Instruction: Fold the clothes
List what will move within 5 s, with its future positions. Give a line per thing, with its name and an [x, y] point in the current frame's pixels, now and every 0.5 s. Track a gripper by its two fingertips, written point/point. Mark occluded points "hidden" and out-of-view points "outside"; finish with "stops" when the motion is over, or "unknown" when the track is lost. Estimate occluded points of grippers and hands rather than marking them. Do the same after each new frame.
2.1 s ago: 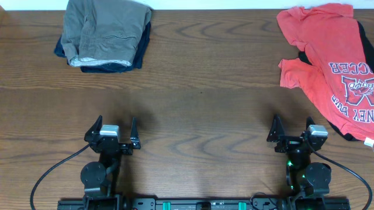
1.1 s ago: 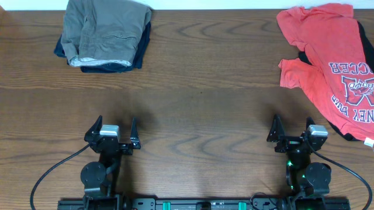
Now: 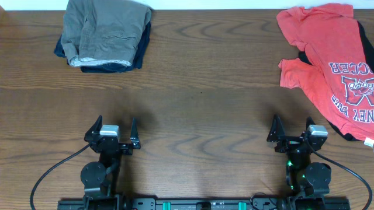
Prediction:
robot's left gripper: [103, 116]/[134, 119] [103, 116]/[134, 119] [103, 116]/[134, 119] [103, 116]/[134, 119] [103, 116]/[134, 119] [103, 116]/[134, 119] [103, 116]/[134, 119] [103, 116]/[134, 118] [103, 117]/[134, 119] [100, 113]/[132, 115] [110, 101]/[139, 104]
robot's right gripper: [276, 115]/[306, 117] [276, 115]/[306, 117] [276, 115]/[306, 117] [276, 115]/[306, 117] [276, 115]/[306, 117] [276, 115]/[306, 117] [276, 115]/[306, 117] [277, 115]/[307, 117] [274, 113]/[304, 112] [275, 103]/[306, 102] [265, 80]/[295, 81]

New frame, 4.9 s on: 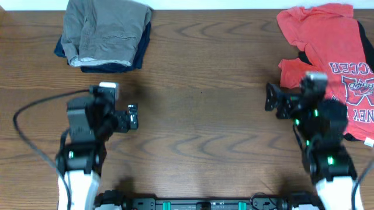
red soccer t-shirt: [334, 67] [334, 67] [334, 67] [334, 67] [334, 67] [334, 67] [334, 66] [320, 70] [288, 81] [256, 92] [252, 95]
black garment: [353, 75] [353, 75] [353, 75] [353, 75] [353, 75] [353, 75] [353, 75] [349, 75] [341, 76] [332, 77] [332, 77]
robot's left gripper: [107, 101]/[137, 104] [117, 105]/[143, 107] [122, 102]/[147, 104] stops
robot's right gripper: [268, 83]/[298, 84] [255, 77]/[283, 78] [275, 75]/[296, 79] [279, 83]/[293, 86] [286, 84]/[286, 84] [286, 83]/[286, 83] [279, 85]/[279, 85] [258, 74]/[258, 74] [174, 111]/[174, 111] [162, 127]/[166, 123] [230, 63]/[260, 61]

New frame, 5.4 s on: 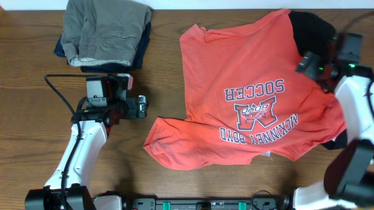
red soccer t-shirt: [248, 98] [250, 98] [250, 98] [249, 97] [247, 97] [244, 96] [238, 97] [226, 97] [221, 97] stops
black garment: [332, 77] [332, 77] [332, 77] [331, 76] [329, 74] [325, 71] [324, 72] [322, 72] [321, 72] [323, 71] [330, 64]
robot's right gripper: [306, 68]/[331, 84] [345, 90]/[361, 113] [353, 98]/[362, 113] [348, 103]/[348, 103] [350, 82]/[350, 82] [339, 79]/[339, 79] [302, 71]/[302, 71] [198, 96]/[198, 96] [242, 78]/[267, 79] [293, 79]/[317, 89] [316, 79]/[336, 91]

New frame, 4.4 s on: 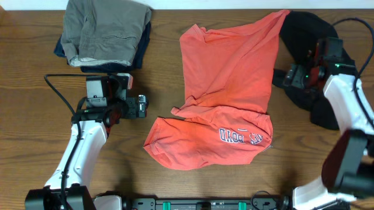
red soccer t-shirt: [221, 97] [221, 97] [221, 97] [221, 97] [221, 97] [221, 97] [221, 97] [221, 97] [220, 95] [212, 91] [205, 86]
black garment: [321, 72] [329, 66] [339, 65] [349, 74] [346, 80] stops
robot's left gripper: [123, 100]/[148, 102] [122, 98]/[148, 101] [122, 97]/[148, 100] [122, 94]/[147, 97] [123, 93]/[148, 96] [158, 95]/[180, 109] [178, 103]/[193, 123] [179, 102]/[189, 115] [188, 96]/[189, 96] [198, 29]/[198, 29] outside
robot's right gripper: [289, 79]/[313, 88] [309, 79]/[329, 90] [354, 92]/[370, 109] [350, 87]/[367, 108] [344, 60]/[369, 79] [294, 60]/[320, 67] [292, 63]/[318, 70] [292, 63]/[318, 70] [289, 70]/[313, 77] [263, 71]/[283, 74] [219, 76]/[238, 72]

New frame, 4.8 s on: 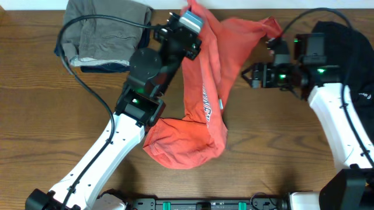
red soccer t-shirt: [206, 88] [204, 84] [202, 81] [206, 72] [220, 53] [238, 40] [225, 51] [221, 59] [243, 55] [259, 54] [255, 66]
robot's left gripper: [193, 3]/[194, 3] outside outside outside outside outside outside outside outside [198, 67]/[199, 68] [217, 120]/[217, 121]
robot's right gripper: [239, 74]/[259, 73] [198, 81]/[216, 74] [190, 85]/[207, 75] [180, 92]/[196, 83] [214, 72]/[214, 72] [311, 5]/[311, 5] outside outside outside [316, 18]/[316, 18] [314, 36]/[315, 36]

